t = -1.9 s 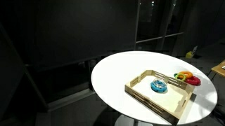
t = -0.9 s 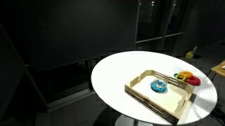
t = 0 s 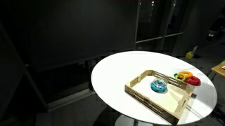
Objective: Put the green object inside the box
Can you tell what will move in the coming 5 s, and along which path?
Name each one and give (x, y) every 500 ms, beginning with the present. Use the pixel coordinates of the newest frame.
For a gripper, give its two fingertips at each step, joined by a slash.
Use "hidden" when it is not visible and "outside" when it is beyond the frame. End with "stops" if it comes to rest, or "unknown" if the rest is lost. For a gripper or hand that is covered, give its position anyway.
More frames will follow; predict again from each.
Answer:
gripper: (216, 41)/(209, 42) (207, 49)/(199, 51) (205, 54)/(196, 58) (205, 55)/(196, 59) (204, 59)/(195, 63) (200, 65)/(191, 69) (196, 67)/(187, 72) (192, 70)/(183, 75) (190, 72)/(182, 76) (188, 73)/(183, 77) (186, 74)/(183, 76)

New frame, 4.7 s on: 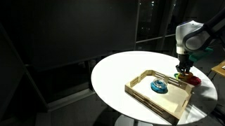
light green ring: (181, 77) (182, 77) (181, 76) (179, 74) (176, 71) (174, 69) (172, 73) (170, 76) (168, 79) (166, 81) (163, 82)
gripper: (187, 74)/(183, 76) (186, 74)/(184, 75) (185, 73)/(183, 74) (184, 69)/(182, 70) (180, 65)/(179, 66) (177, 67)/(176, 67) (175, 71)/(174, 71) (173, 74)/(172, 75) (171, 78)/(170, 78) (169, 79)/(167, 79) (166, 79)/(165, 79)

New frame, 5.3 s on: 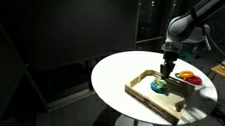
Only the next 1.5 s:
light green ring: (162, 83) (163, 89) (163, 91) (163, 91)
gripper: (166, 79)/(163, 80) (170, 76)/(163, 78) (179, 71)/(172, 74) (188, 62)/(180, 66)

